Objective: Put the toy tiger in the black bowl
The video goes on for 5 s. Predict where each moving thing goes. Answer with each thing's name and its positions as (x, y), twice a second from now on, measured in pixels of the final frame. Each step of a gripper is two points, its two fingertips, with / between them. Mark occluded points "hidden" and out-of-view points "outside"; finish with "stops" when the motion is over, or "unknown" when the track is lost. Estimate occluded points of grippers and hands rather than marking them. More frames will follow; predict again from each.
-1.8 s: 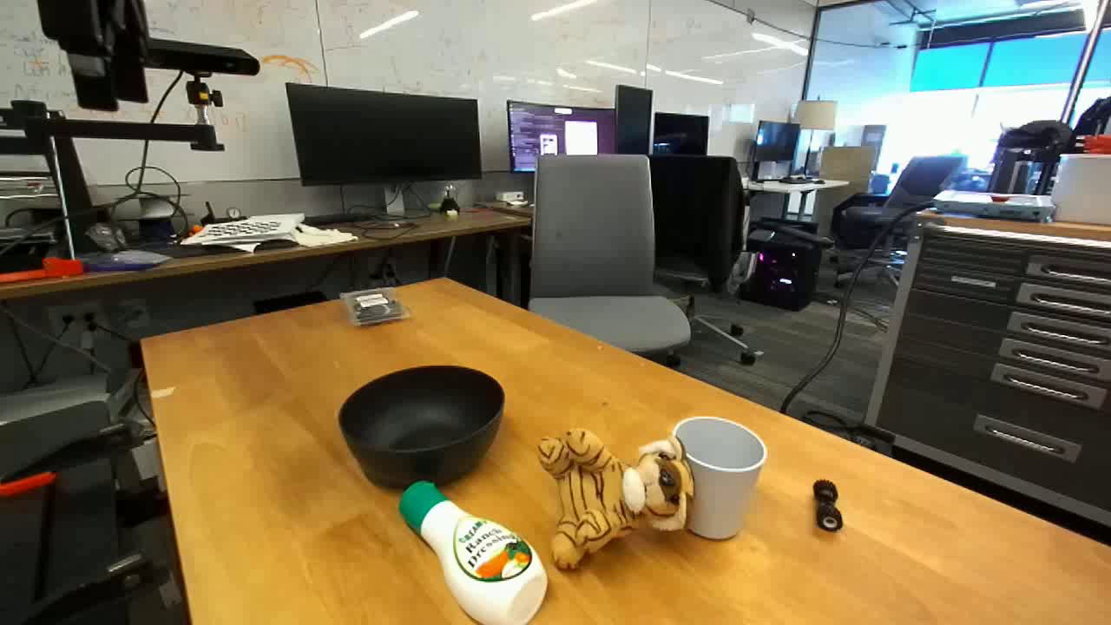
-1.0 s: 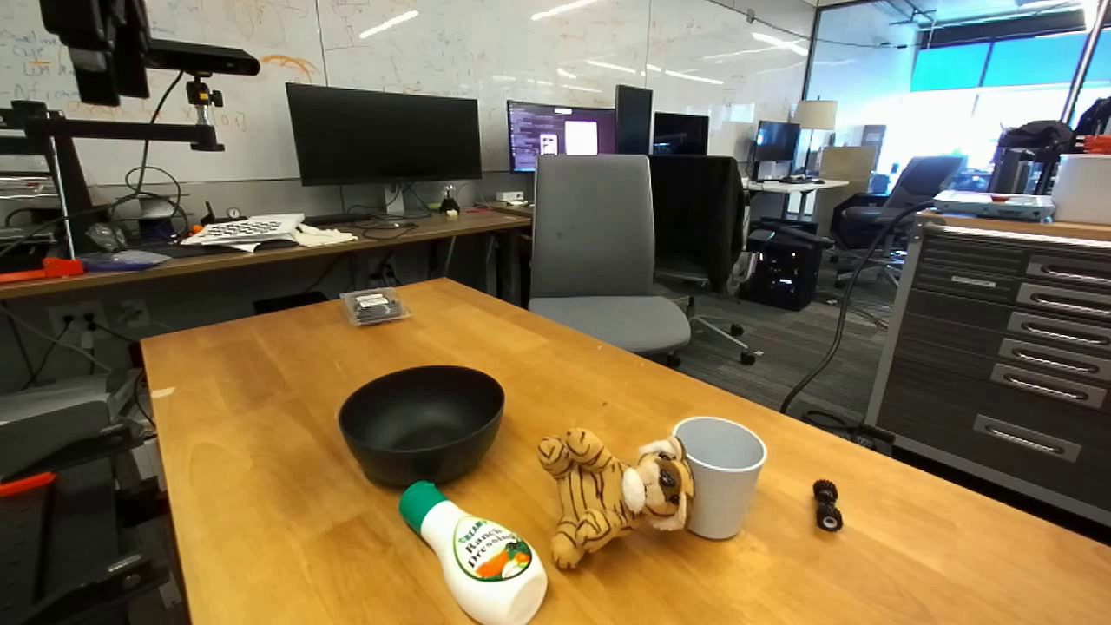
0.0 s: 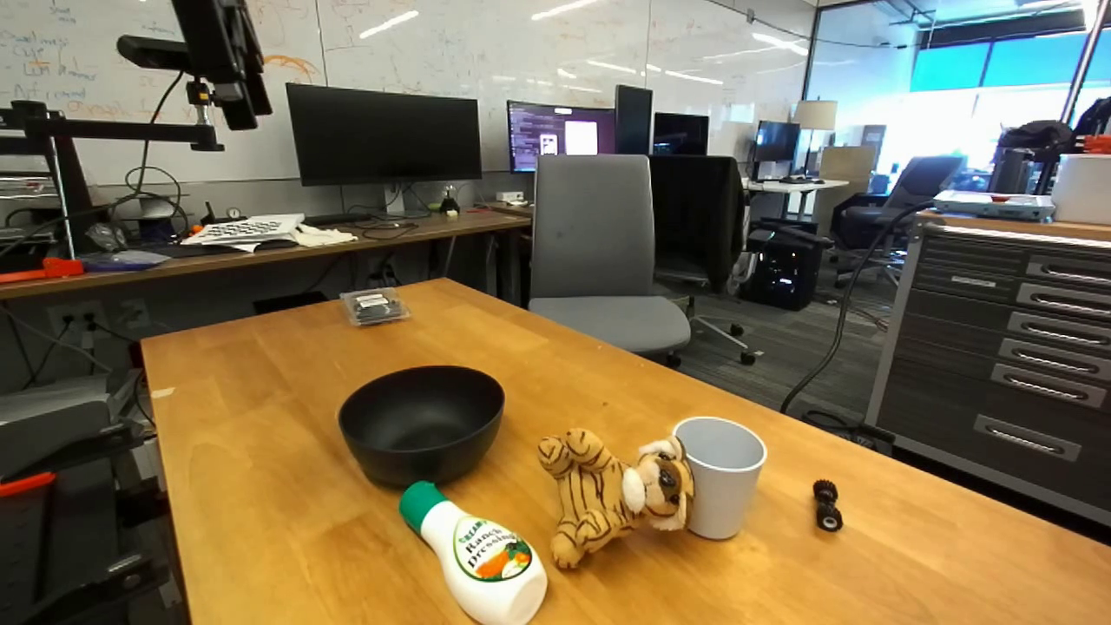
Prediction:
gripper: (247, 127)/(262, 115) (347, 127)/(360, 120) (406, 124)/(423, 121) (455, 150)/(473, 141) (508, 195)/(528, 182) (542, 263)/(563, 239) (562, 347)/(585, 308) (547, 411)/(574, 365) (554, 466)/(583, 412) (546, 496)/(571, 442) (562, 462)/(577, 416)

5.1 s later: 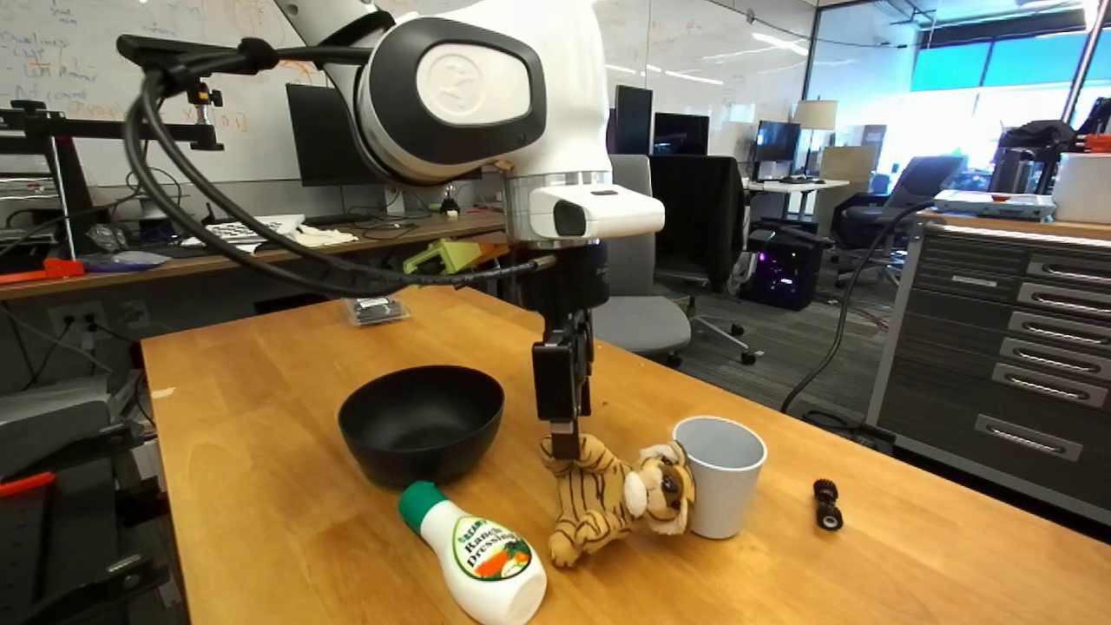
toy tiger: (614, 496) (614, 489) (614, 481) (586, 408) (491, 320) (419, 309) (394, 333) (397, 364) (400, 394) (406, 404) (405, 411)
gripper: (568, 457)/(579, 417) (585, 450)/(589, 436) (590, 443)/(591, 439) (559, 370)/(560, 367) (468, 272)/(469, 270) (378, 256)/(379, 255) (358, 293)/(359, 292) (368, 321)/(369, 318) (377, 355)/(378, 352) (381, 369)/(382, 365) (389, 371)/(397, 346)

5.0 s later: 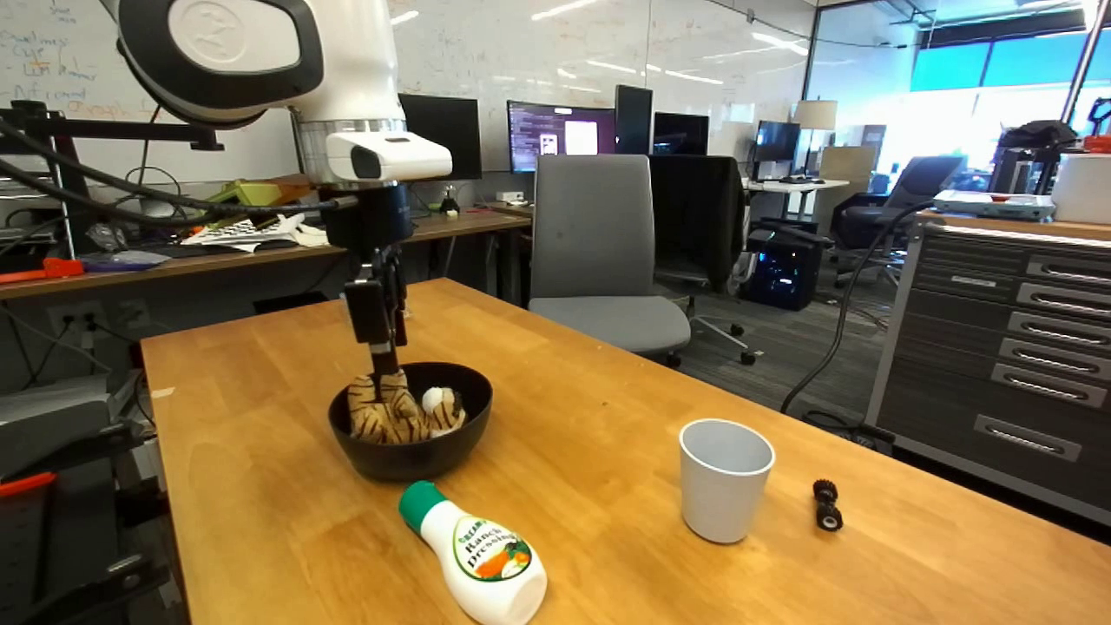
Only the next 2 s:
gripper: (389, 371)/(397, 346) (398, 347)/(408, 315) (358, 279)/(373, 257) (303, 225)/(325, 213) (276, 212)/(304, 202)

